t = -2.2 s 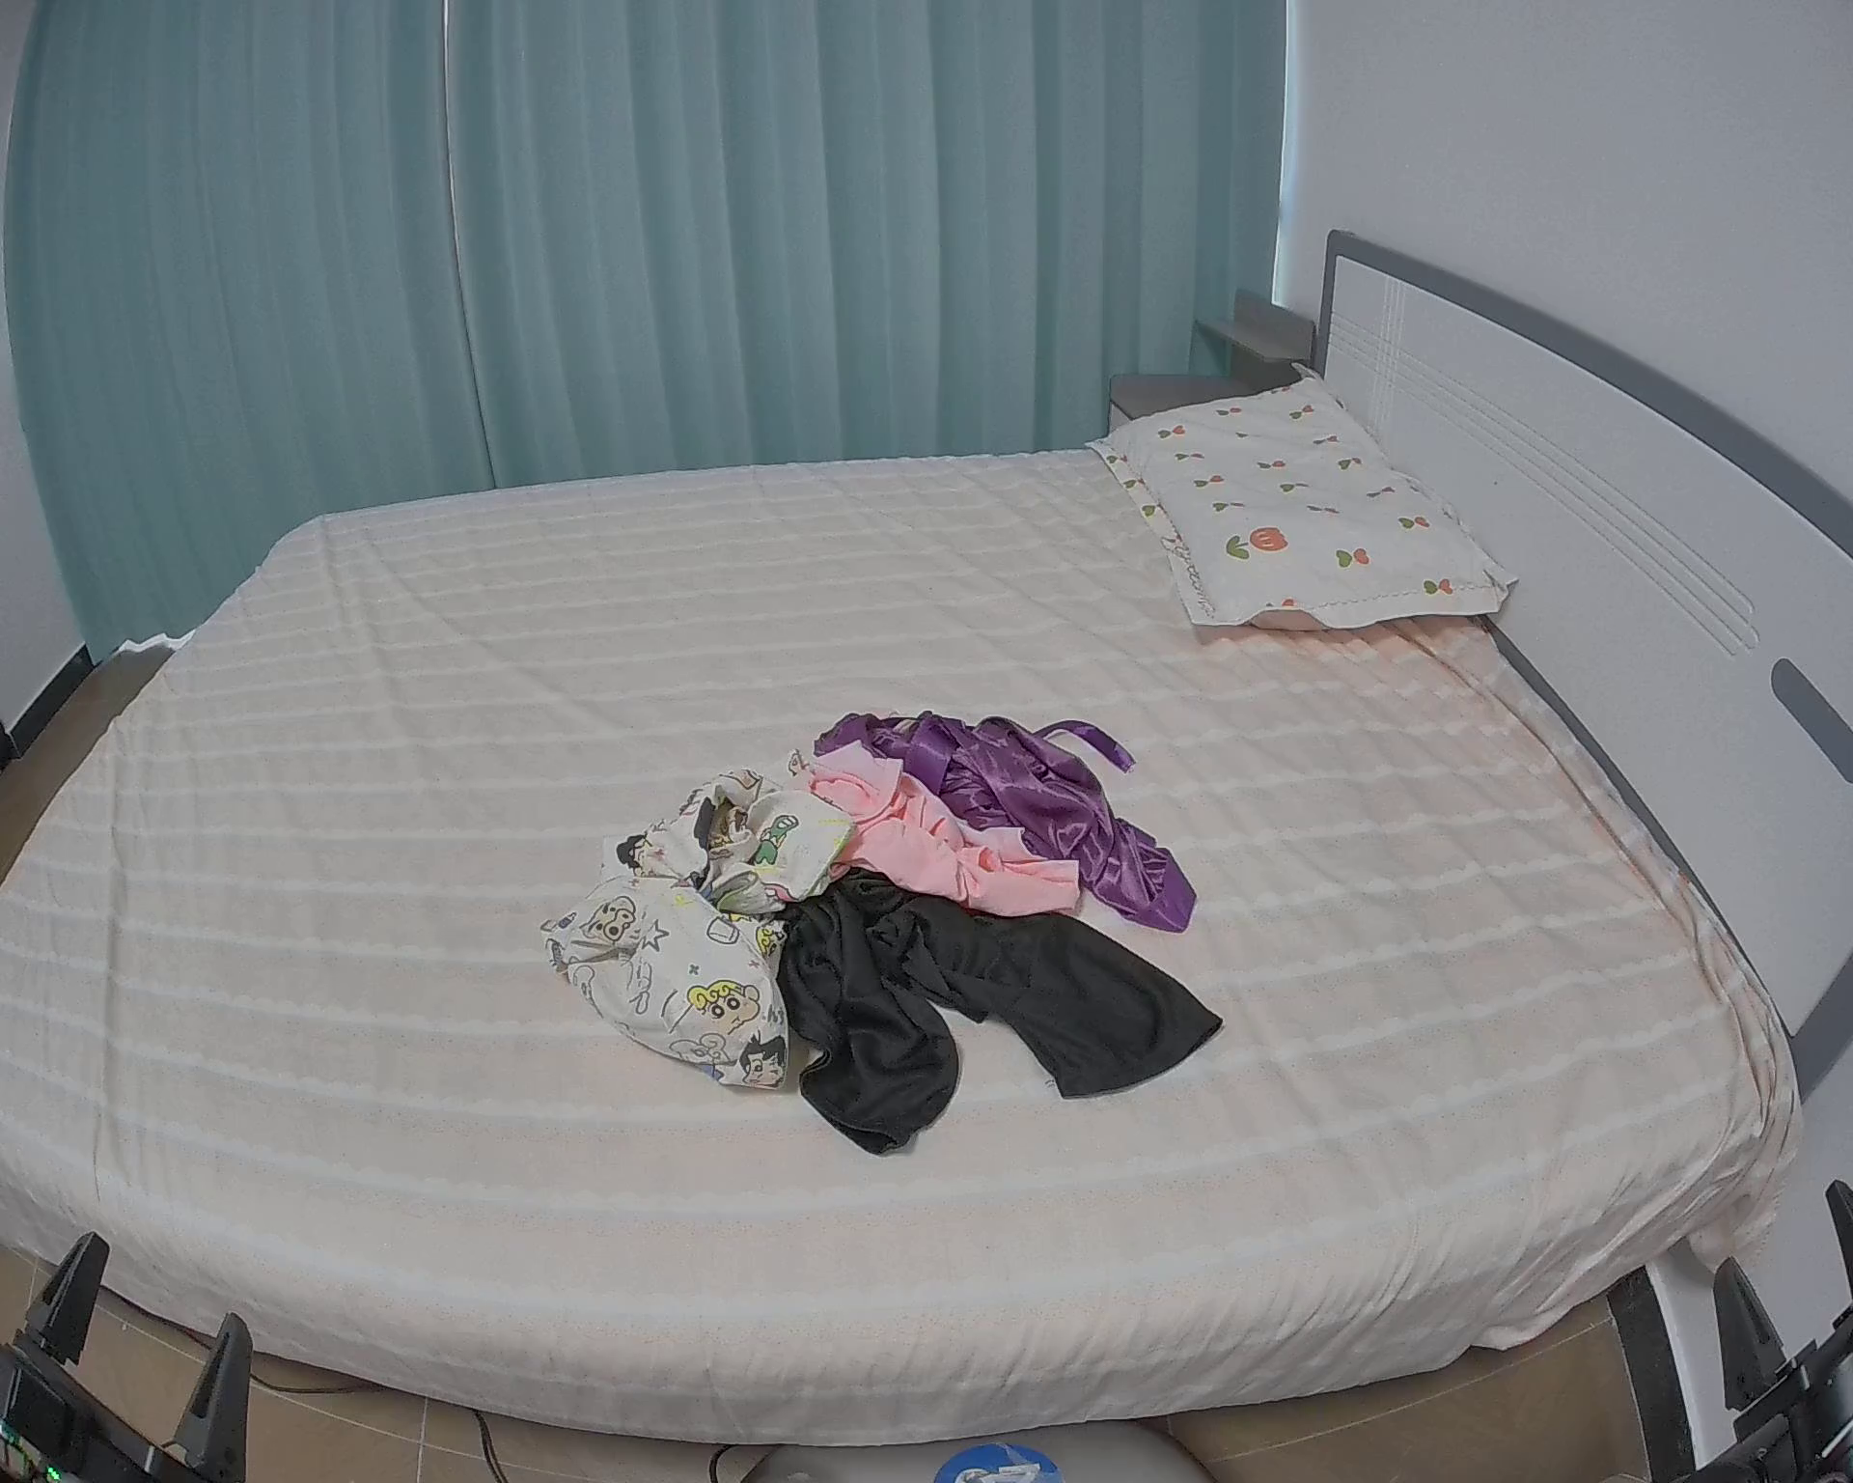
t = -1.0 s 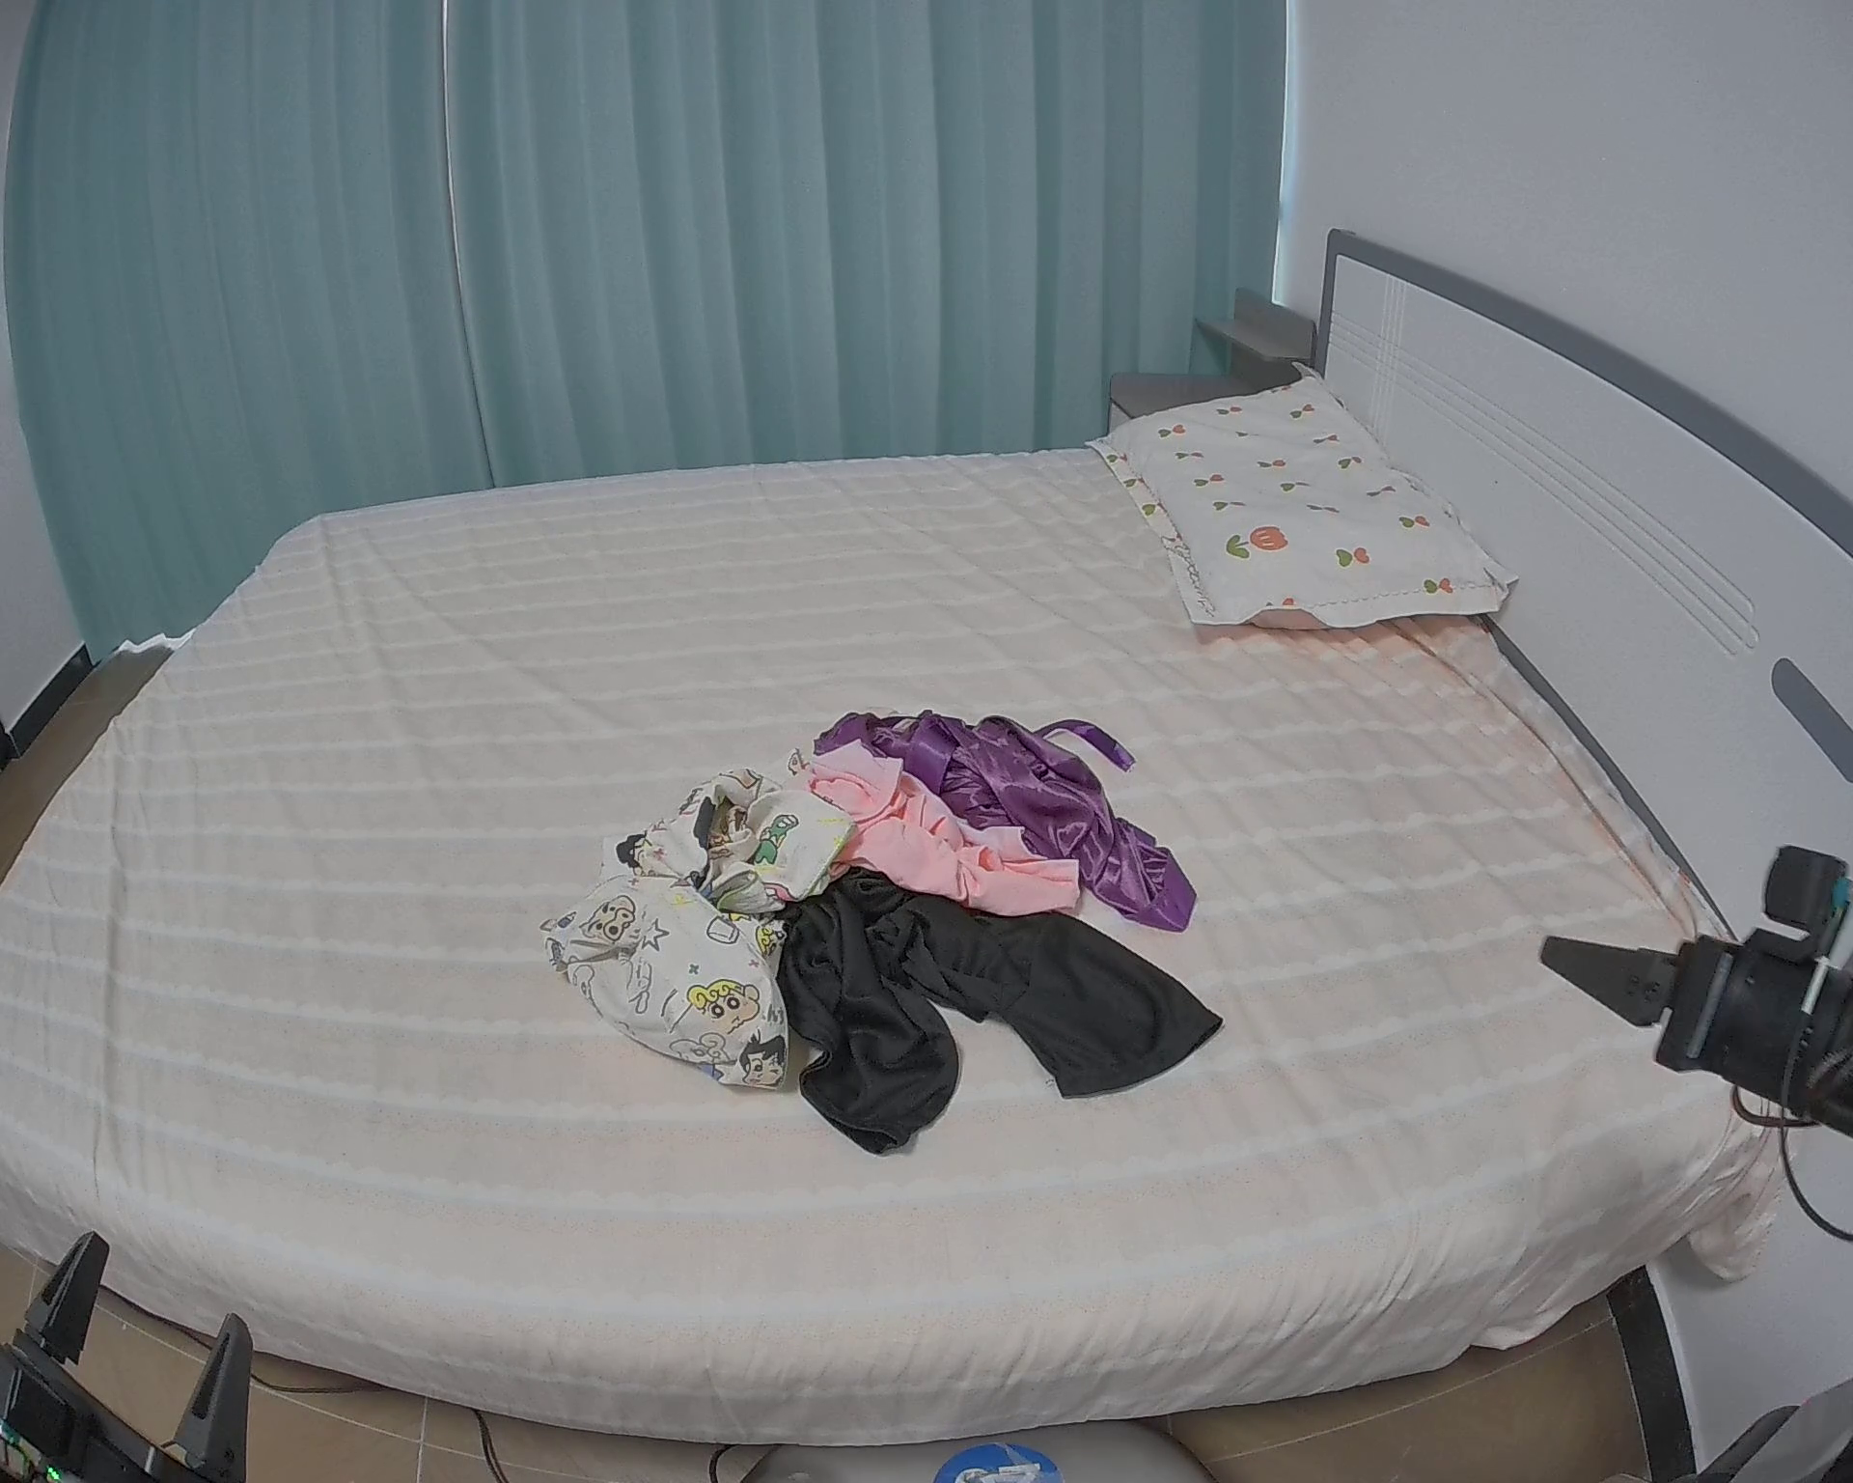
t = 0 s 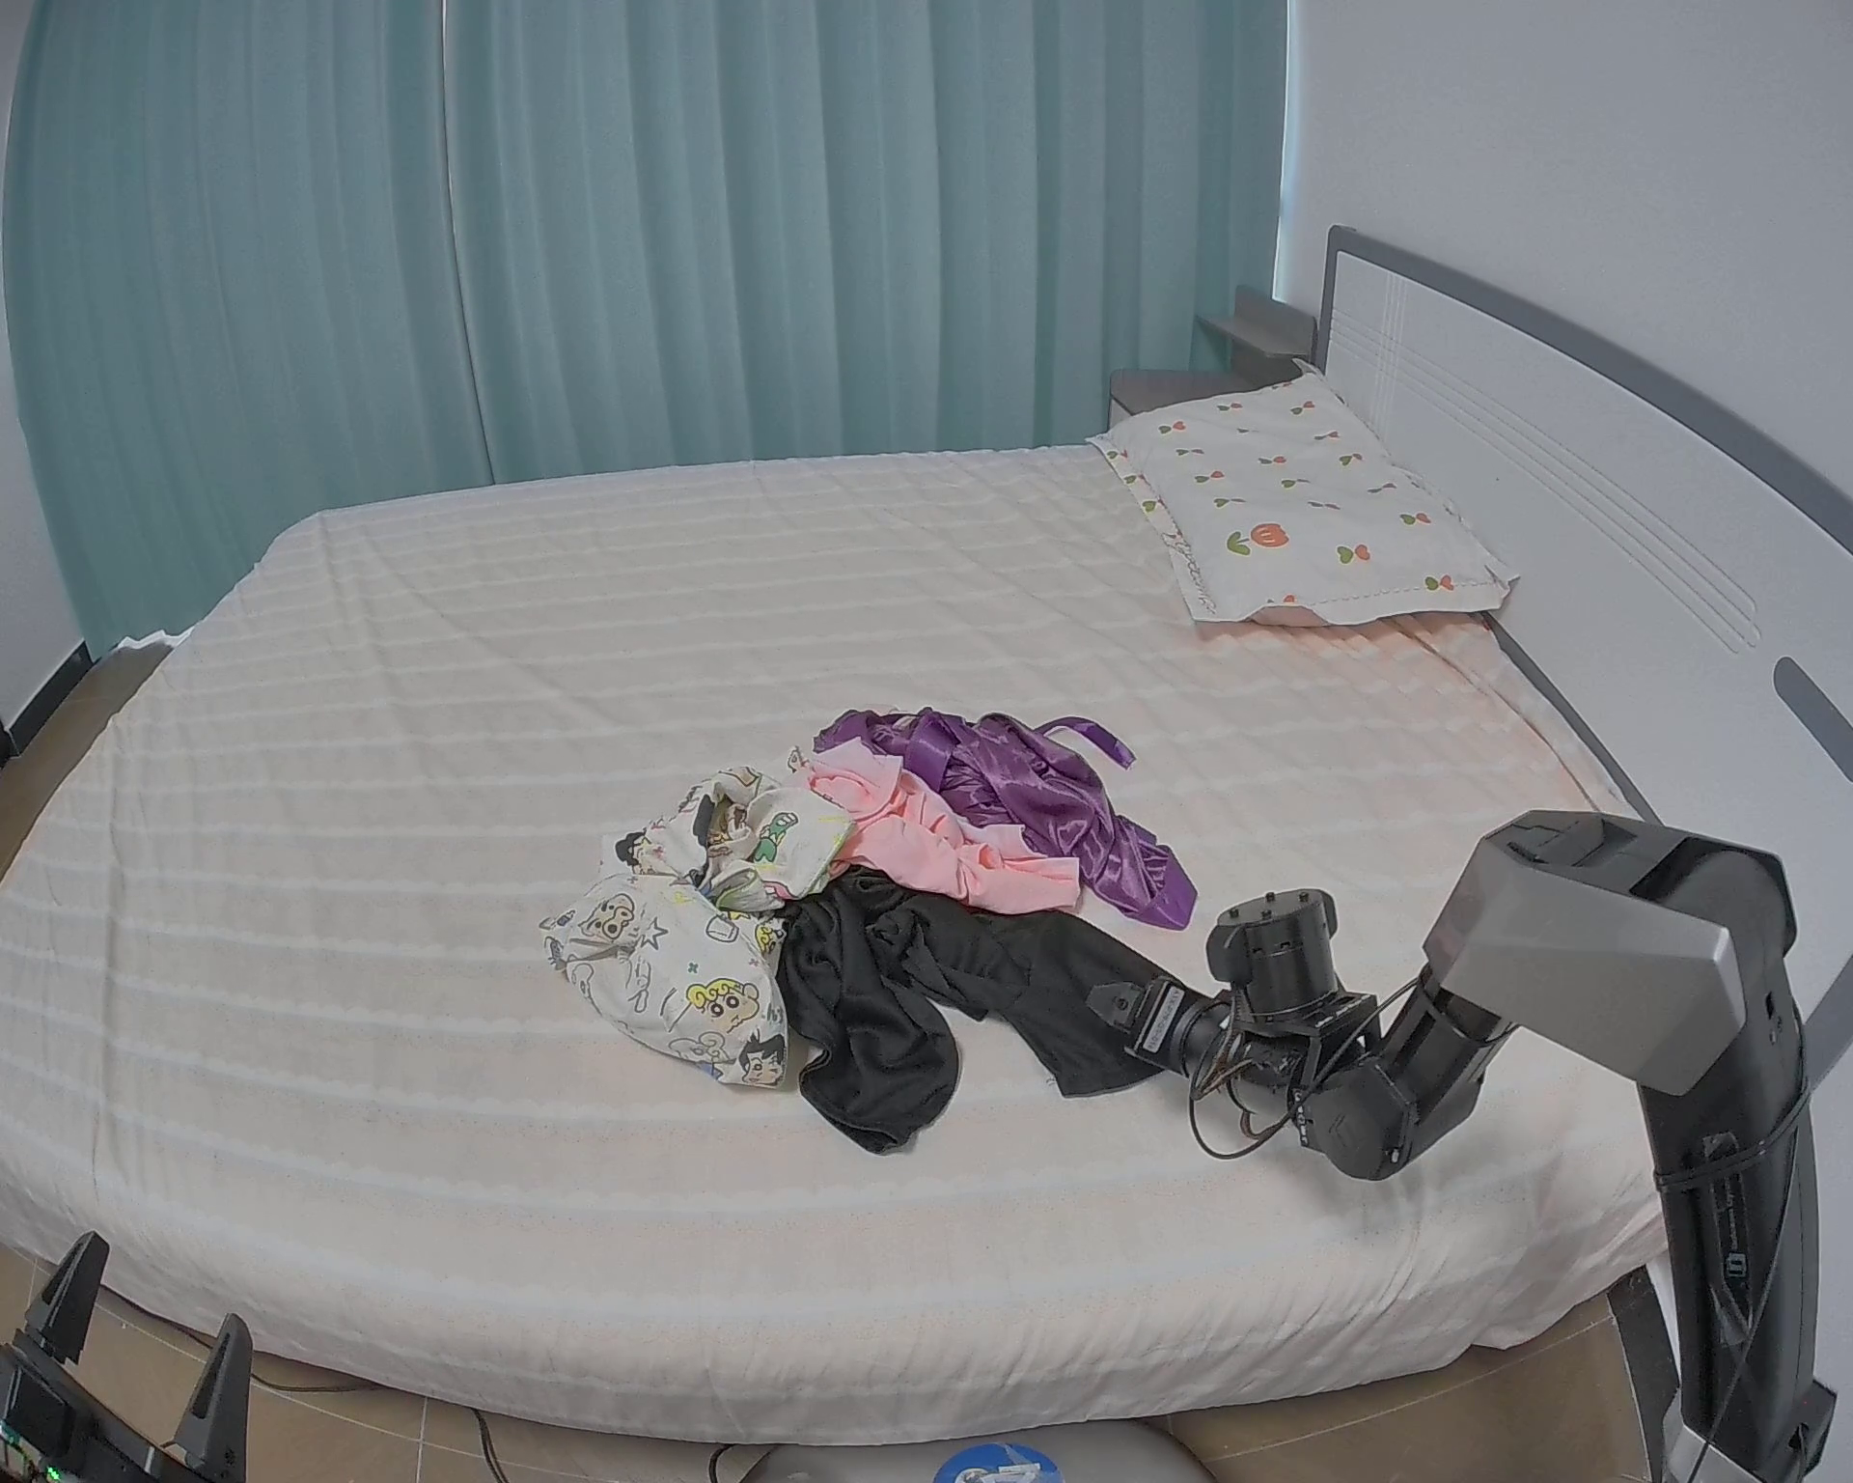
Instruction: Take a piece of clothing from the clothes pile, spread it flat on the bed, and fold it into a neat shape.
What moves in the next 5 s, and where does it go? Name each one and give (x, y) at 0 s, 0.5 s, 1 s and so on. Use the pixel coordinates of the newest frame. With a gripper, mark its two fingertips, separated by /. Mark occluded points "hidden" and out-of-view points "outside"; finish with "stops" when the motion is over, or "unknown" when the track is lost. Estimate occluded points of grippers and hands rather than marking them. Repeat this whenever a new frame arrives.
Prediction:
robot's left gripper: (101, 1239)/(235, 1319) (101, 1239)/(236, 1319) (101, 1239)/(235, 1319) (56, 1118)/(166, 1191) (270, 1007)/(397, 1020) (590, 1015)/(736, 997) (839, 1100)/(973, 1084) (839, 1133)/(970, 1117) (770, 1116)/(903, 1097) (821, 1098)/(949, 1073) (864, 1099)/(872, 1097)
robot's right gripper: (1099, 993)/(1201, 1040) (1074, 998)/(1168, 1039) (1135, 1010)/(1142, 1014) (1165, 1005)/(1171, 1010) (1179, 1001)/(1185, 1005) (1191, 996)/(1197, 1001) (1198, 992)/(1204, 997) (1199, 997)/(1205, 1002) (1198, 1004)/(1203, 1009) (1195, 1005)/(1201, 1010) (1190, 984)/(1194, 989)

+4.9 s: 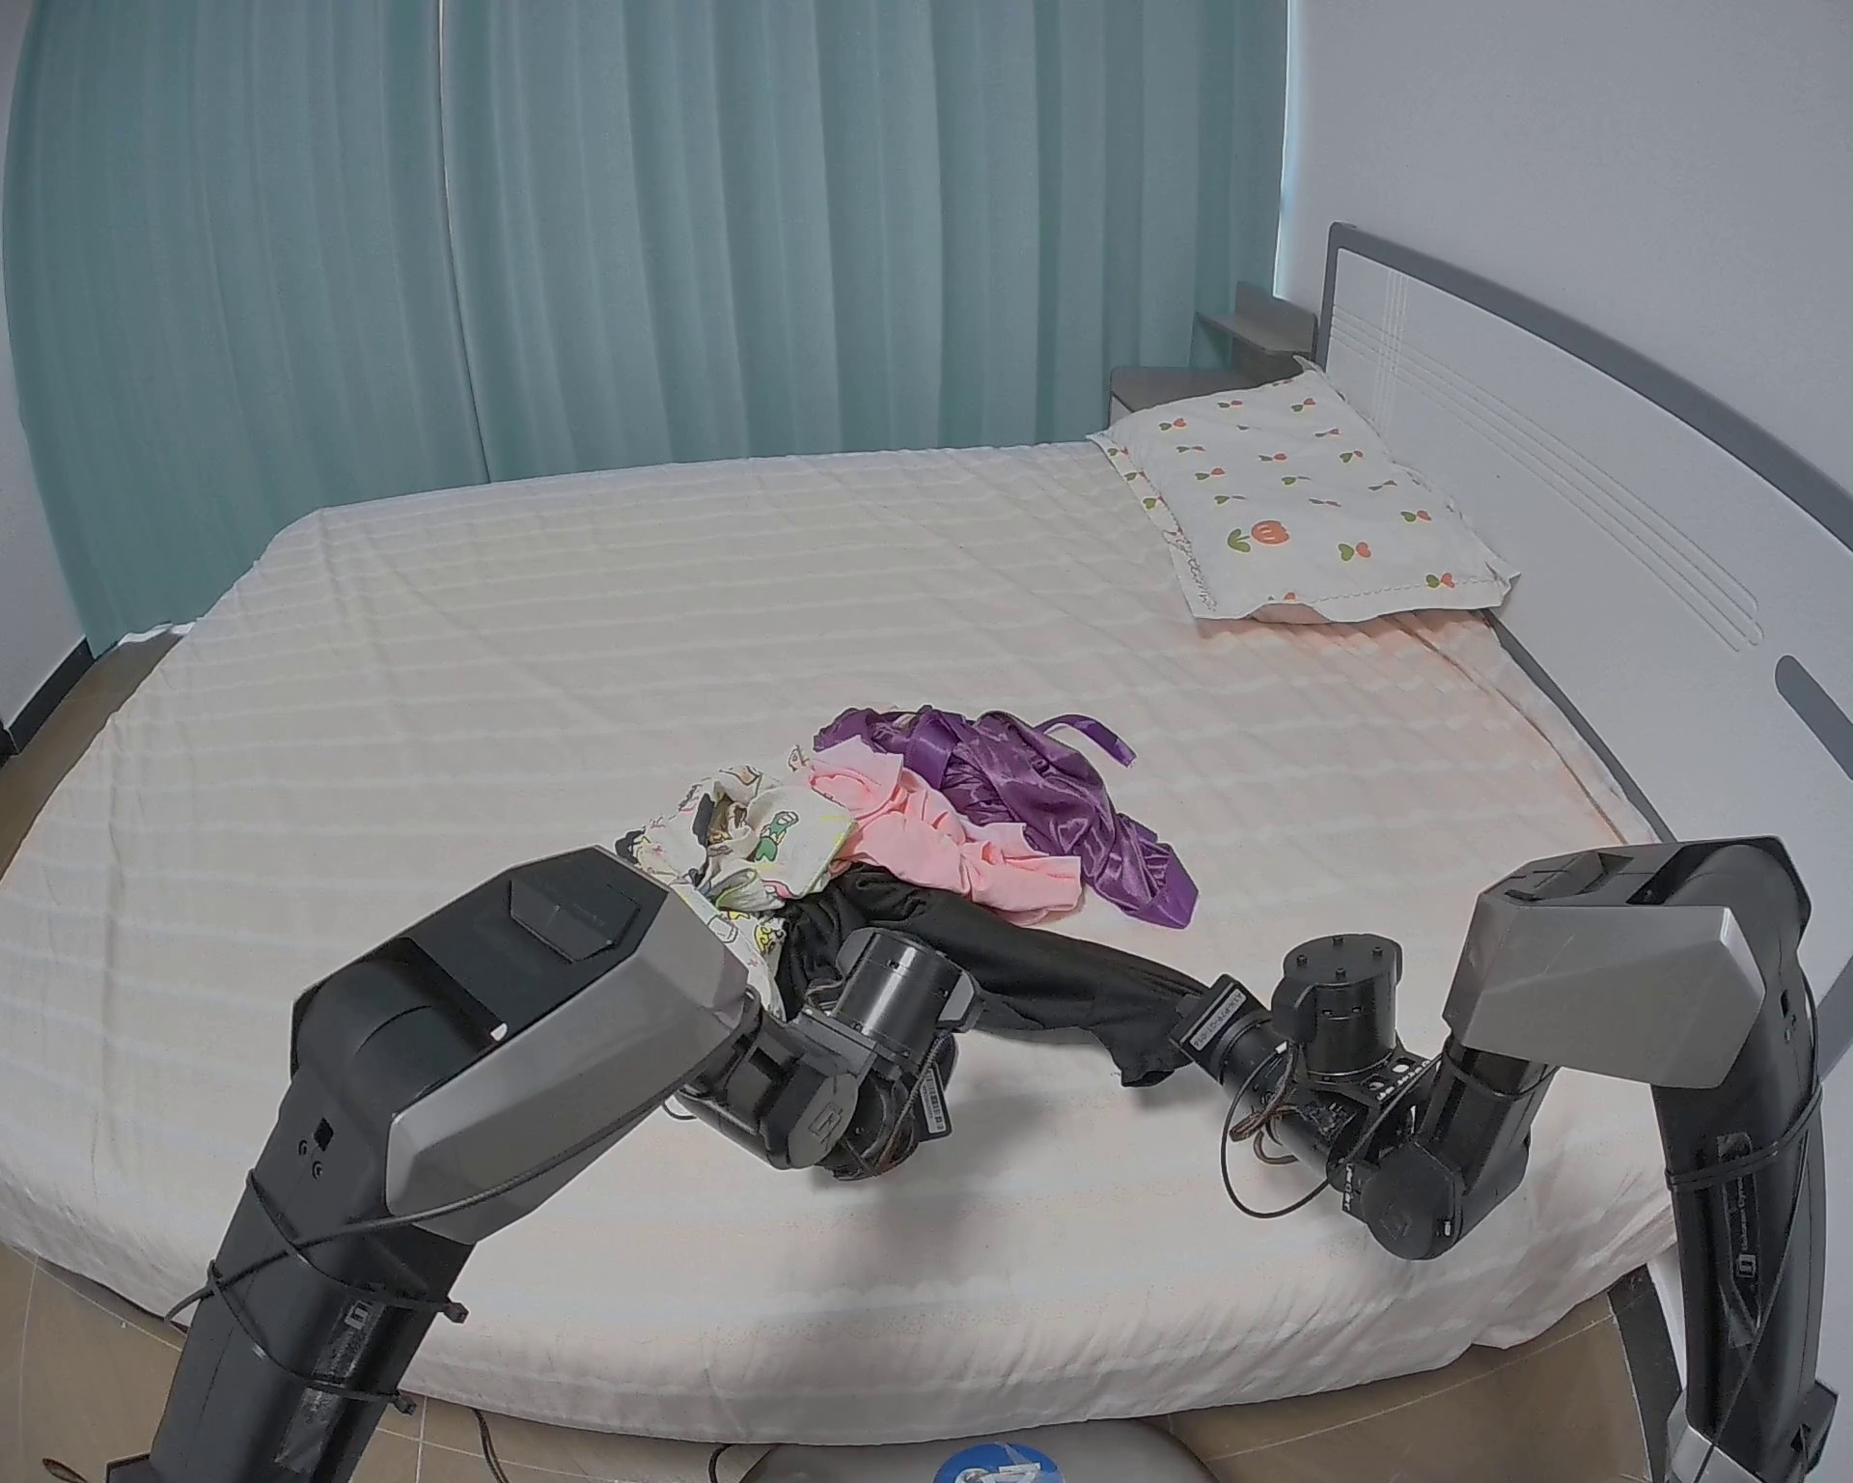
black T-shirt: (970, 988) (989, 940) (1007, 863) (998, 957) (998, 992) (995, 975) (991, 961) (992, 957) (990, 967) (985, 987) (980, 1009)
white cartoon-print garment: (698, 924) (698, 924) (698, 924) (698, 924) (700, 922) (712, 890) (744, 873) (821, 868) (923, 867) (1027, 869) (1148, 867)
robot's left gripper: (865, 1113)/(883, 1109) (846, 940)/(854, 935) (724, 737)/(731, 729) (728, 841)/(734, 833) (783, 917)/(790, 909) (778, 914)/(784, 906) (743, 897)/(749, 889) (712, 885)/(718, 877) (673, 872)/(679, 864) (650, 871)/(656, 862) (641, 872)/(647, 864)
robot's right gripper: (1191, 993)/(1196, 998) (1222, 879)/(1226, 885) (1322, 643)/(1326, 649) (1217, 781)/(1222, 786) (1178, 822)/(1183, 826) (1178, 824)/(1183, 828) (1170, 811)/(1175, 816) (1145, 800)/(1151, 803) (1095, 766)/(1101, 770) (1085, 747)/(1091, 751) (1072, 748)/(1078, 752)

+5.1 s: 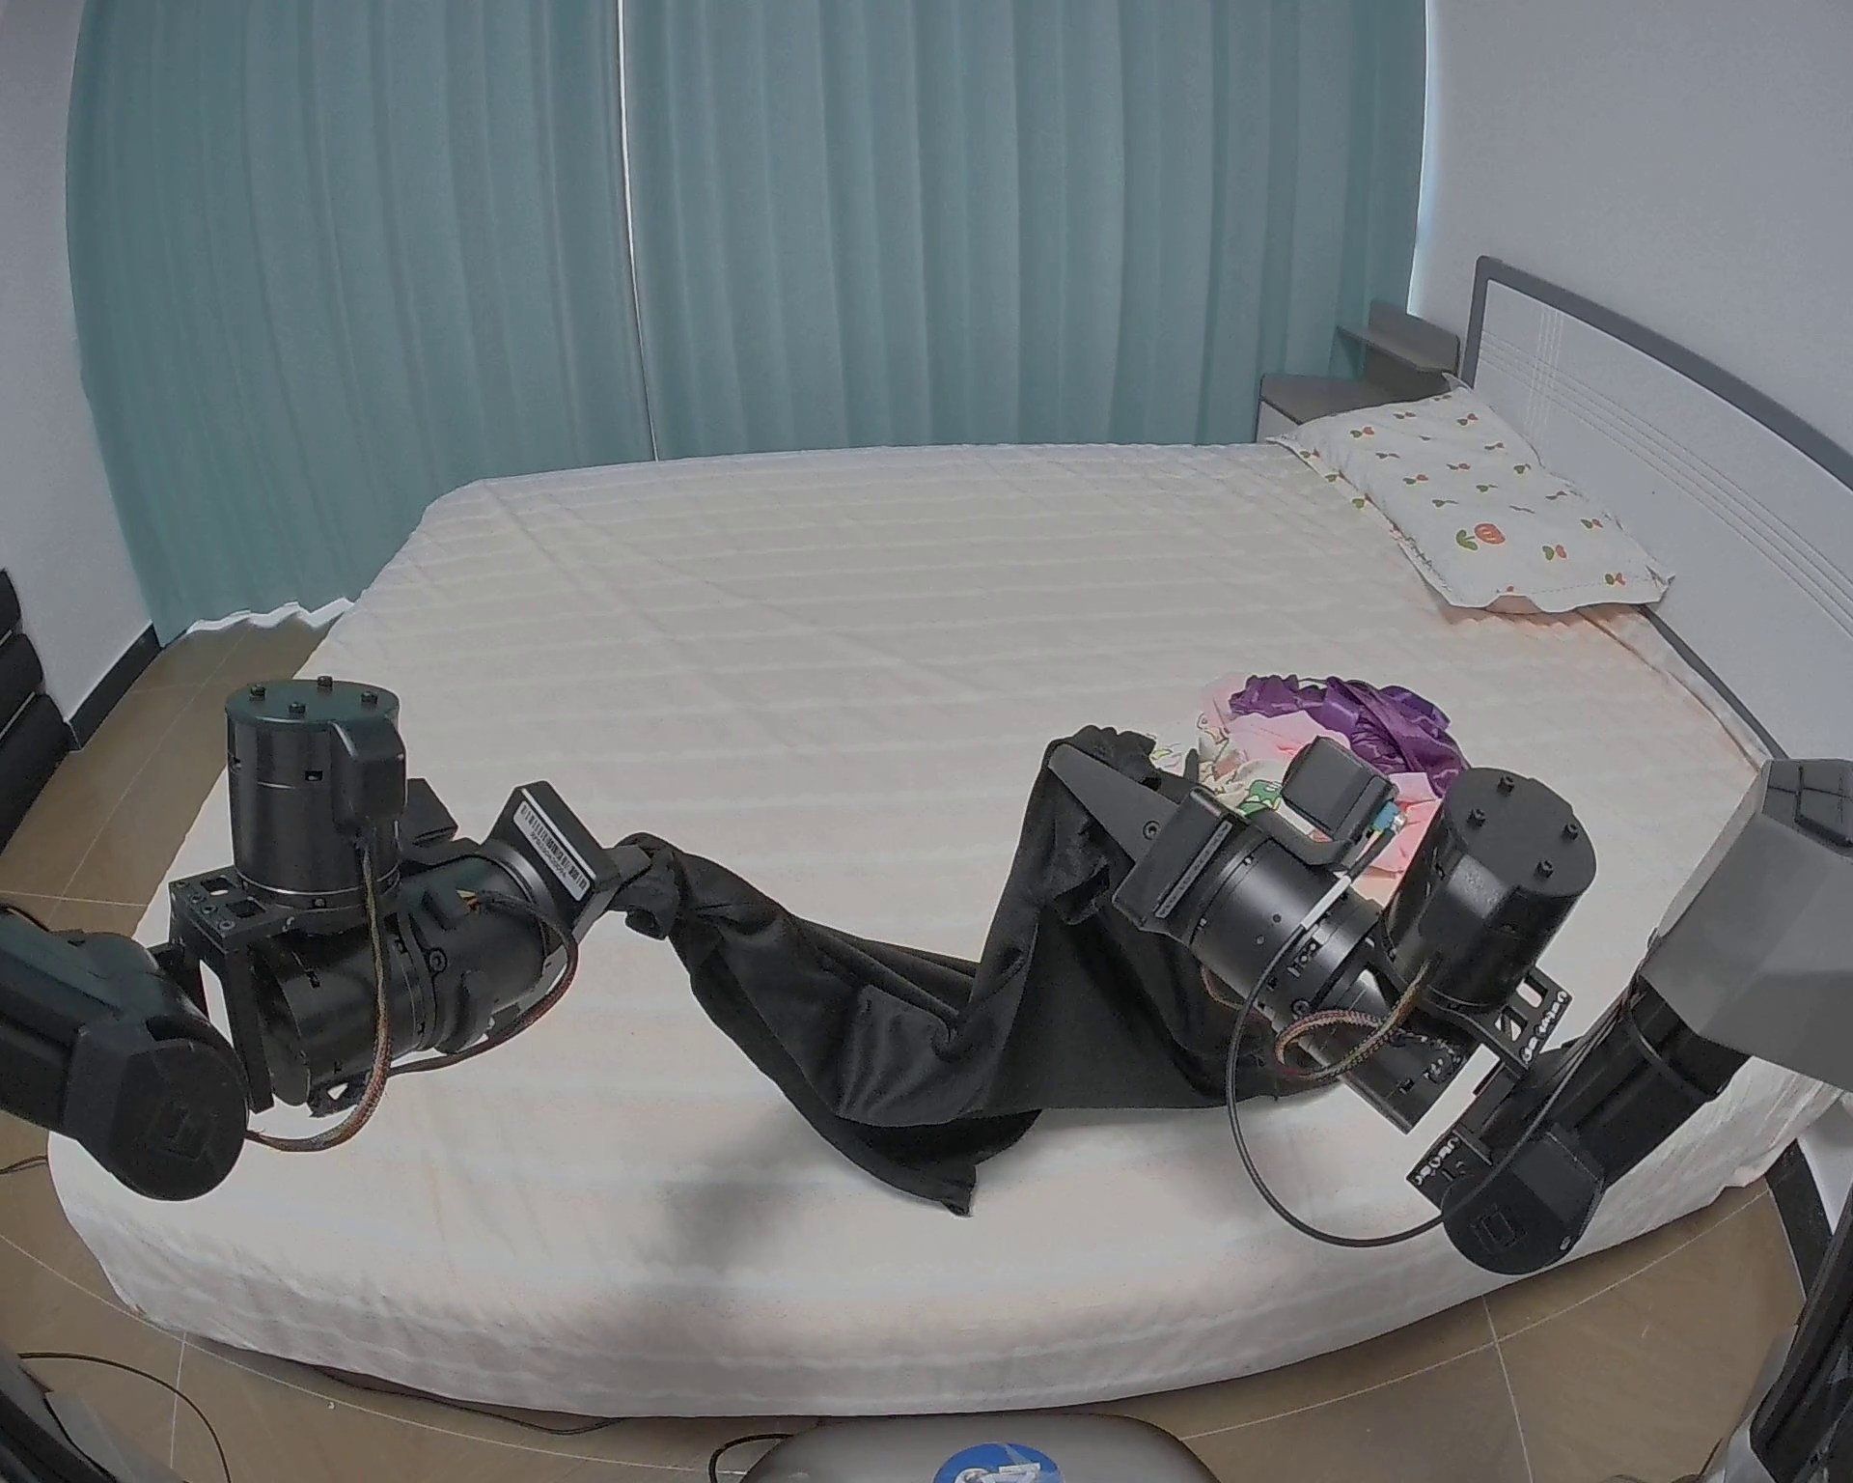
black T-shirt: (979, 1014) (985, 1025) (992, 1037) (999, 1048) (999, 918) (999, 873) (999, 954) (999, 1034) (997, 1073) (996, 1080) (1005, 1063)
white cartoon-print garment: (1173, 866) (1230, 858) (1286, 851) (1343, 843) (1356, 816) (1367, 812) (1377, 842) (1386, 869) stops
robot's left gripper: (638, 874)/(644, 865) (628, 874)/(635, 865) (632, 882)/(639, 875) (611, 909)/(618, 901) (521, 749)/(527, 738) (581, 665)/(586, 655) (674, 739)/(679, 731) (687, 815)/(695, 805) (619, 853)/(687, 754) (598, 946)/(664, 845) (593, 975)/(644, 857)
robot's right gripper: (1072, 746)/(1078, 750) (1069, 735)/(1075, 739) (1121, 768)/(1127, 771) (1232, 781)/(1236, 785) (1438, 411)/(1437, 421) (1410, 196)/(1412, 206) (1286, 442)/(1290, 449) (1215, 639)/(1222, 646) (1201, 699)/(1276, 769) (1252, 703)/(1316, 787) (1253, 707)/(1308, 808)

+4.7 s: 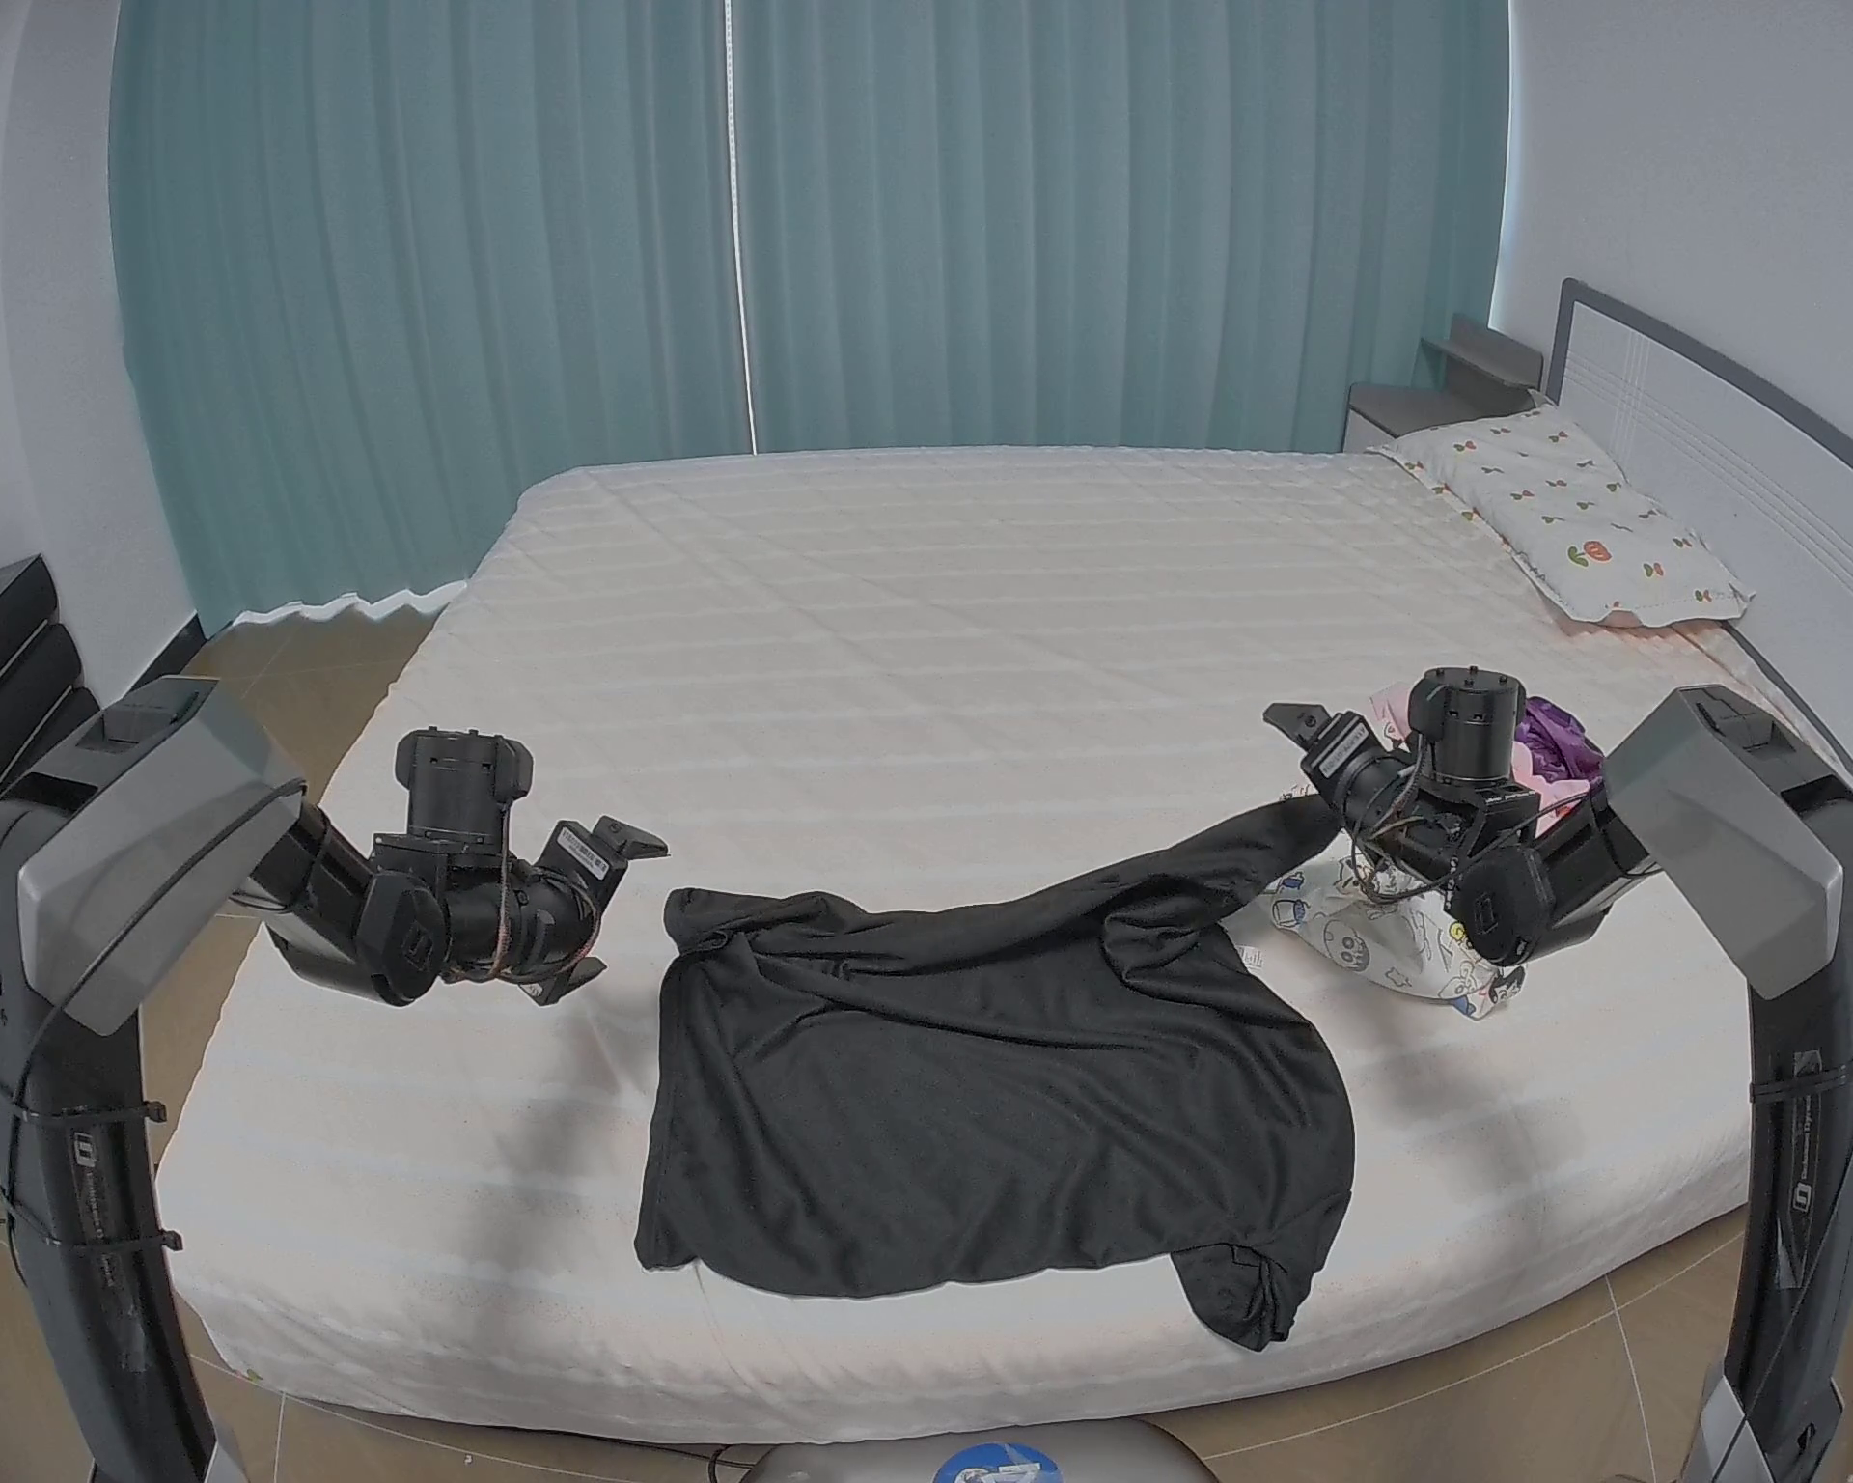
white cartoon-print garment: (1390, 875) (1390, 875) (1390, 875) (1390, 875) (1391, 874) (1396, 871) (1411, 859) (1436, 868) stops
robot's left gripper: (600, 960)/(658, 849) (595, 975)/(643, 857) (603, 988)/(646, 870) (602, 1002)/(646, 885) (596, 1016)/(640, 899) (593, 1026)/(637, 908) (593, 1025)/(637, 908) (595, 1028)/(640, 911) (598, 1037)/(643, 920) stops
robot's right gripper: (1275, 728)/(1339, 816) (1265, 558)/(1305, 670) (1172, 735)/(1235, 823) (1177, 756)/(1242, 844) (1290, 876)/(1358, 964) (1349, 892)/(1410, 978) (1490, 764)/(1531, 852) (1436, 809)/(1487, 891) (1363, 902)/(1445, 962) (1516, 847)/(1584, 918) (1452, 889)/(1519, 964)

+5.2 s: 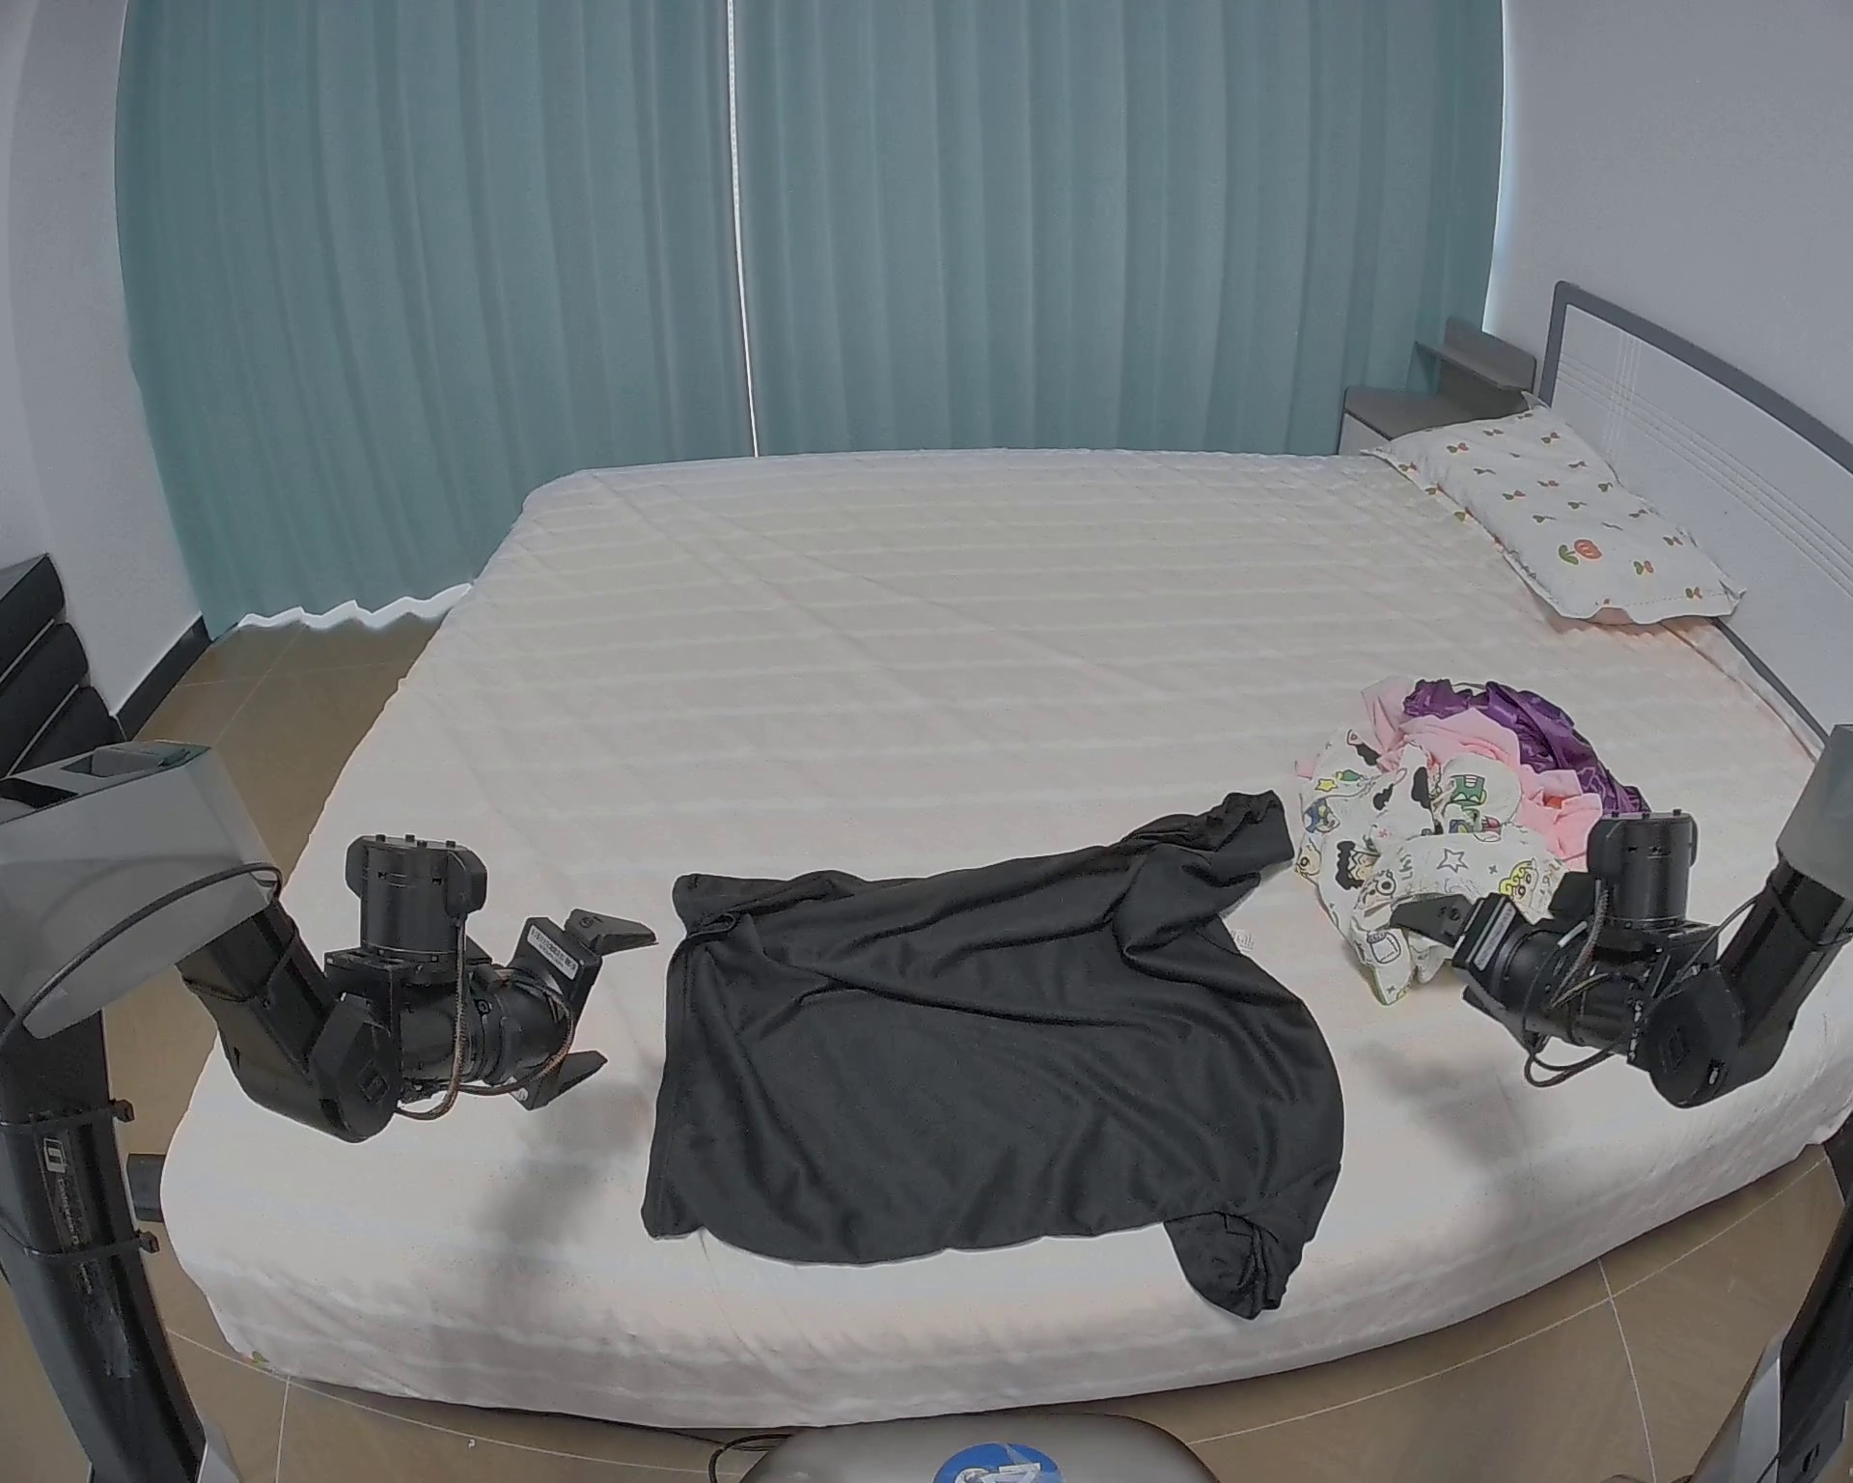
black T-shirt: (996, 1048) (960, 1027) (925, 1006) (903, 990) (903, 988) (900, 988) (886, 988) (875, 983) (869, 972) (864, 961) (860, 959)
white cartoon-print garment: (1427, 860) (1392, 846) (1356, 831) (1335, 819) stops
robot's left gripper: (603, 1053)/(652, 937) (616, 1063)/(667, 947) (614, 1059)/(669, 946) (532, 1106)/(627, 1038) (524, 1128)/(625, 1072) (572, 1141)/(582, 1136) (499, 1156)/(505, 1152) (464, 1124)/(470, 1120) (417, 1041)/(422, 1036) (399, 1027)/(403, 1022) (391, 1028)/(395, 1023)
robot's right gripper: (1384, 916)/(1453, 992) (1327, 966)/(1393, 1041) (1317, 983)/(1383, 1056) (1286, 1001)/(1356, 1070) (1264, 1020)/(1336, 1085) (1244, 1041)/(1321, 1102) (1161, 1036)/(1252, 1089) (1104, 984)/(1197, 1039) (1100, 961)/(1167, 1002) (1117, 873)/(1122, 877) (1067, 873)/(1152, 923)

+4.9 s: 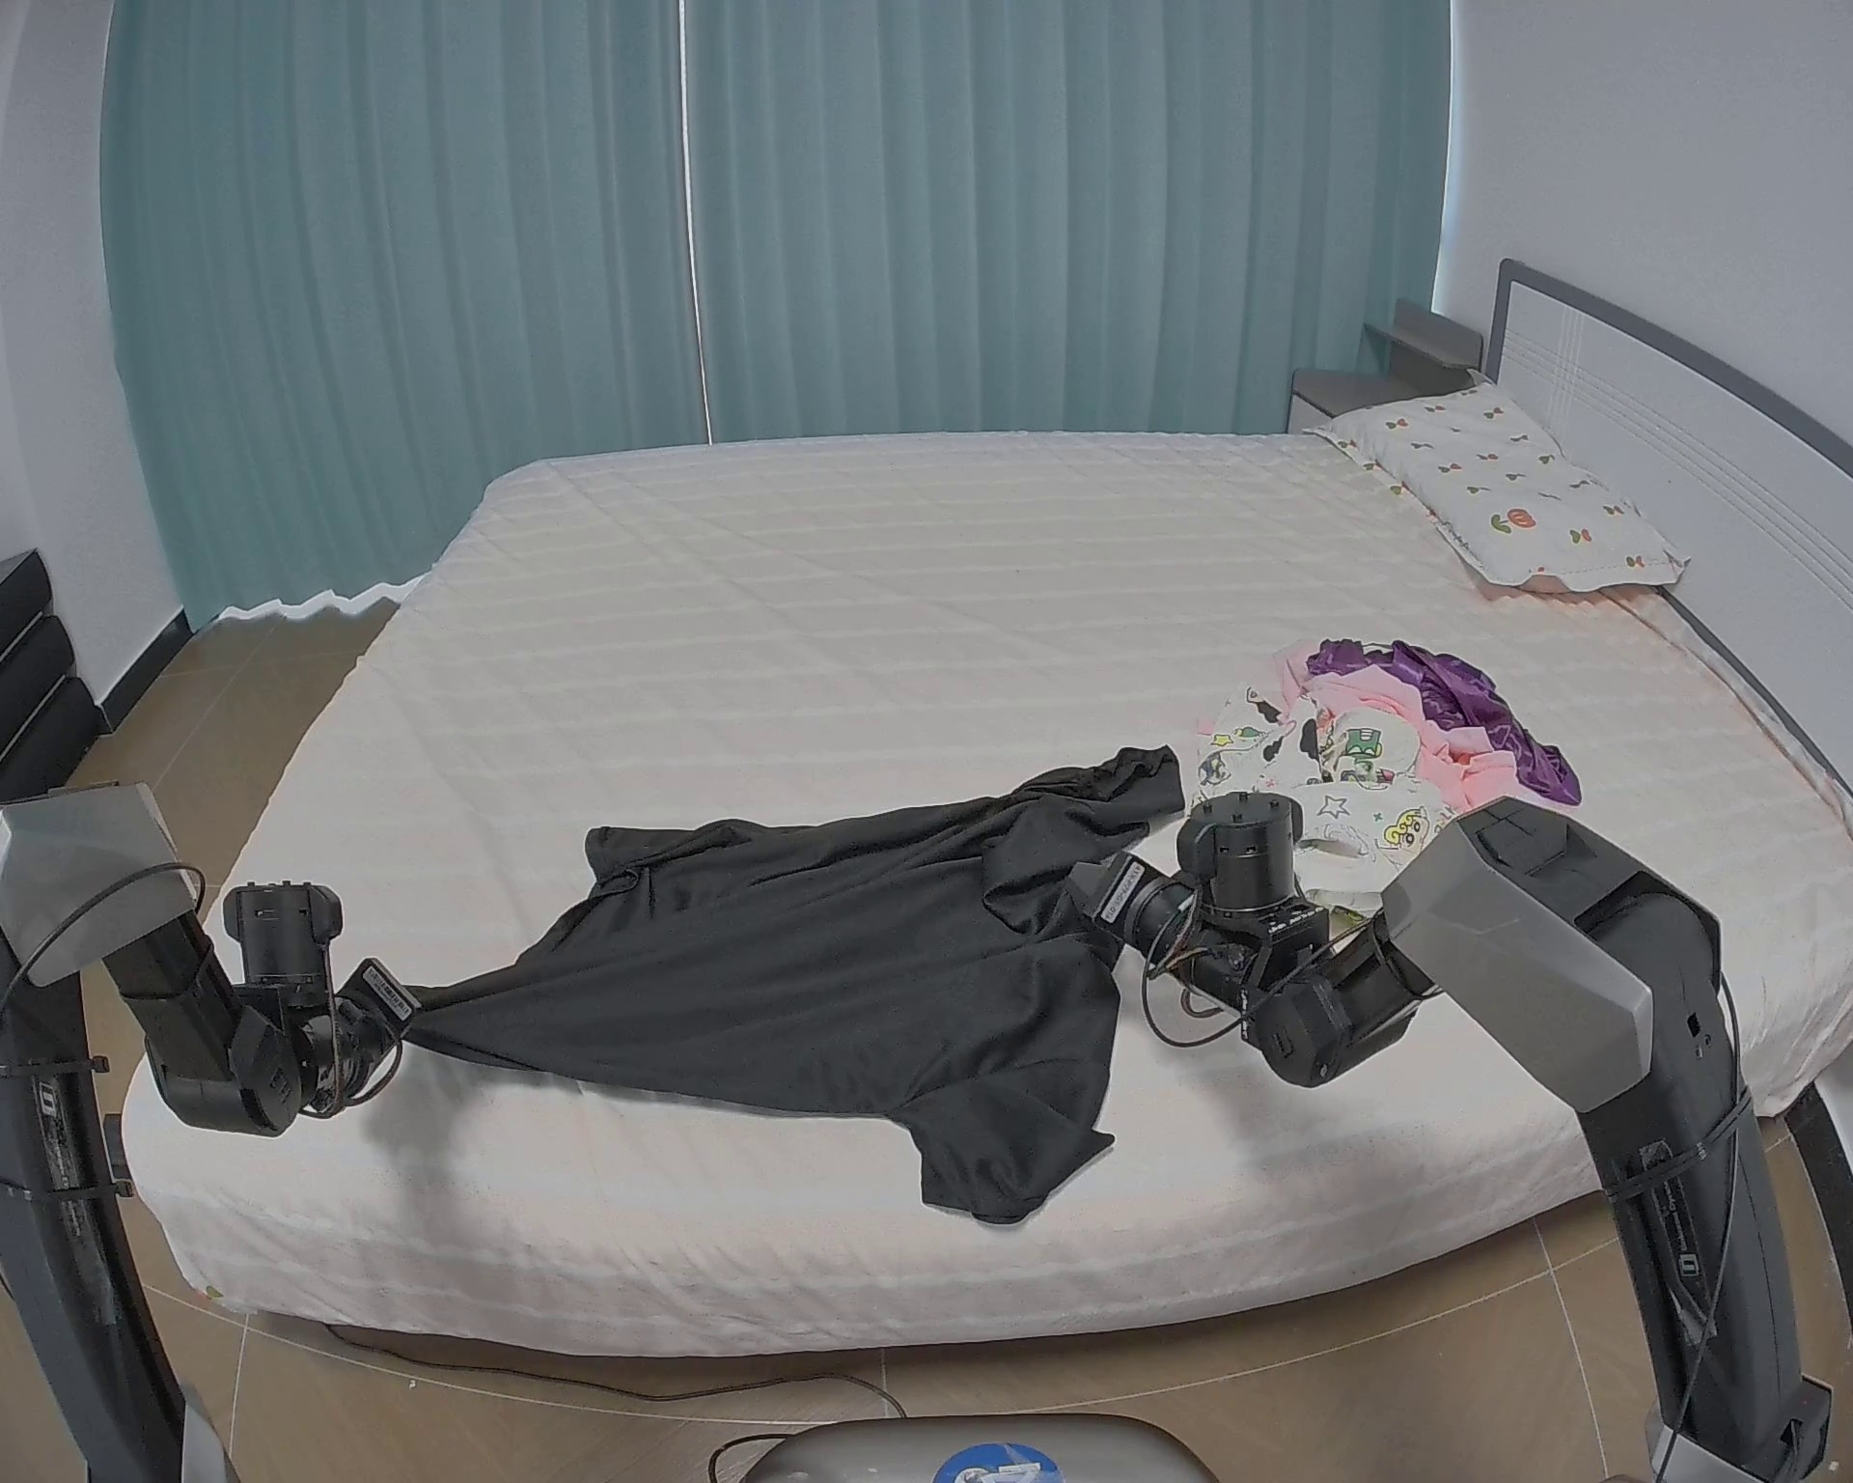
black T-shirt: (860, 959) (860, 959) (860, 959) (862, 959) (884, 956) (891, 984) (899, 1042) (893, 1069) (892, 1075) (892, 1086) (892, 1115)
robot's left gripper: (390, 1026)/(394, 1021) (389, 1031)/(393, 1025) (391, 1038)/(395, 1033) (396, 1047)/(400, 1042) (421, 1081)/(426, 1076) (423, 1147)/(429, 1144) (443, 1233)/(451, 1232) (417, 1261)/(505, 1246) (415, 1156)/(522, 1104) (444, 1059)/(527, 979) (449, 1064)/(532, 984)
robot's right gripper: (1078, 862)/(1139, 901) (1058, 1011)/(1155, 1049) (1026, 978)/(1117, 1017) (1077, 1010)/(1082, 1012) (1182, 974)/(1188, 977) (1290, 1008)/(1296, 1010) (1335, 1102)/(1341, 1103) (1263, 1113)/(1346, 1119) (1199, 997)/(1301, 1039) (1192, 984)/(1288, 1039) (1186, 981)/(1283, 1037)

